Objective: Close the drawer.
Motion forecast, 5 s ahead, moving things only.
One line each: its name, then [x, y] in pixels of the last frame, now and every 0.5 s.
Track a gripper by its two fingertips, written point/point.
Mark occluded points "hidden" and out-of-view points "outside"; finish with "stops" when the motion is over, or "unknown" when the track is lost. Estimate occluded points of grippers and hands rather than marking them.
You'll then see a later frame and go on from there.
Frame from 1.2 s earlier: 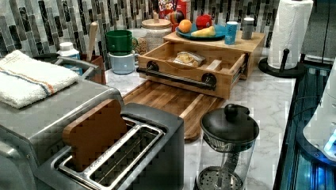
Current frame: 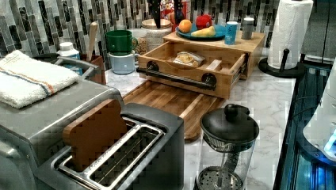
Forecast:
wooden drawer with black handle: [191, 70] [191, 70] [191, 70] [191, 70] [191, 70] [192, 69] [195, 67] [199, 63] [204, 58] stops
black robot gripper: [158, 27]/[177, 23] [159, 37]/[175, 29] [152, 50]/[159, 47] [153, 68]/[156, 68] [157, 82]/[159, 82] [164, 86]/[167, 86] [169, 82]/[171, 82] [175, 76]/[177, 76] [183, 69]/[185, 69] [186, 66]/[188, 66] [188, 64]/[191, 64]

